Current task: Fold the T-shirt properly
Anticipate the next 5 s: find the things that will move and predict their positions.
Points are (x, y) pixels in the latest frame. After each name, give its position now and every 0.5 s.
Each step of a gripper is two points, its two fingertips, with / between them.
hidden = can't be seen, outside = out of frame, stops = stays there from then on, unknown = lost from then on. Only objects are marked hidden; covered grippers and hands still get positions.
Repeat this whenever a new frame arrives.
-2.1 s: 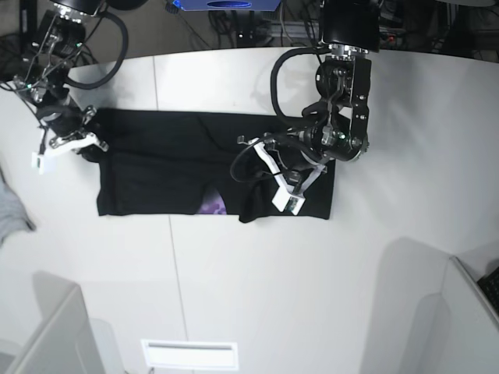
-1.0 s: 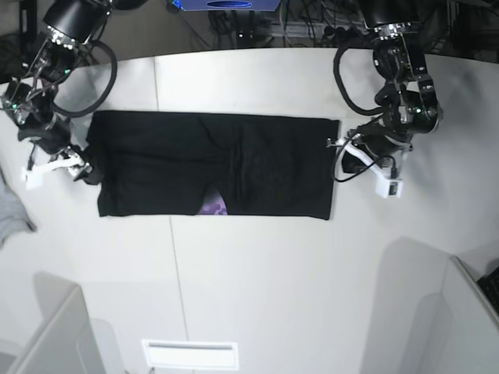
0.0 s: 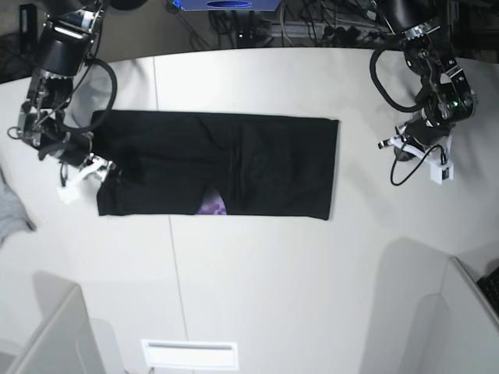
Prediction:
black T-shirt with sun print: (216, 164) (218, 163) (201, 162) (200, 169) (198, 175) (218, 176) (225, 176) (230, 176) stops
robot's left gripper: (397, 159)/(396, 159) (359, 165)/(359, 165) (311, 159)/(311, 159) (284, 161)/(284, 161) (270, 166)/(270, 166) (275, 166)/(275, 166) (286, 165)/(286, 165) (287, 156)/(287, 156) (327, 153)/(327, 153) (344, 149)/(344, 149) (403, 161)/(402, 161)
robot's right gripper: (131, 179)/(115, 168) (126, 166)/(124, 165) (111, 169)/(109, 169) (95, 189)/(92, 188) (133, 209)/(130, 208) (188, 216)/(185, 216) (206, 218)/(204, 218) (221, 215)/(219, 215) (237, 211)/(235, 210) (242, 205)/(240, 205) (256, 202)/(233, 199)

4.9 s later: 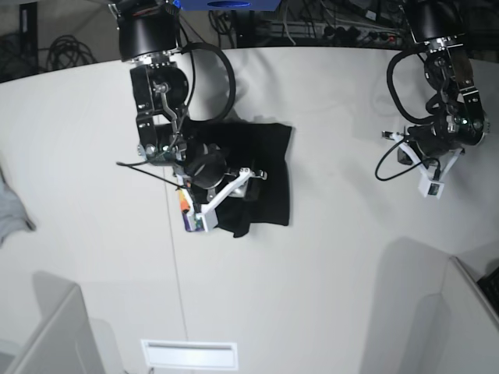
black T-shirt with sun print: (233, 175) (235, 176) (237, 175) (239, 175) (239, 175) (239, 175) (239, 175) (236, 166) (231, 150) (228, 137) (222, 132)
robot's left gripper: (395, 161)/(395, 161) (407, 160)/(407, 160) (408, 162)/(408, 162) (398, 162)/(397, 162) (356, 180)/(337, 178) (318, 185)/(286, 187) (281, 190)/(253, 192) (258, 181)/(253, 181) (251, 169)/(247, 165) (243, 161)/(241, 154) (224, 157)/(226, 150)
robot's right gripper: (252, 202)/(234, 200) (292, 192)/(266, 195) (340, 176)/(313, 186) (250, 208)/(227, 209) (136, 167)/(136, 167) (135, 153)/(135, 153) (129, 148)/(129, 148) (96, 149)/(95, 149) (81, 135)/(81, 135) (94, 118)/(94, 118) (101, 109)/(101, 109)

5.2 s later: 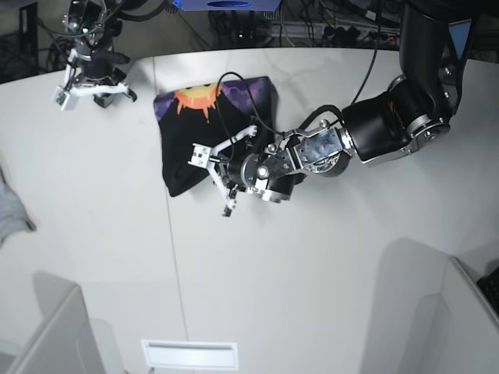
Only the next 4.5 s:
black T-shirt with sun print: (218, 132) (213, 129) (213, 132) (216, 138) (219, 146) stops
robot's left gripper: (220, 157)/(222, 150) (209, 156)/(212, 150) (206, 156)/(209, 150) (209, 192)/(220, 165) (252, 287)/(247, 273) (325, 175)/(325, 175) (349, 45)/(348, 45) outside outside outside
robot's right gripper: (101, 109)/(101, 109) (104, 103)/(103, 103) (104, 103)/(104, 103) (105, 103)/(105, 103) (114, 114)/(113, 114) (110, 122)/(109, 122) (98, 53)/(98, 53) outside outside outside

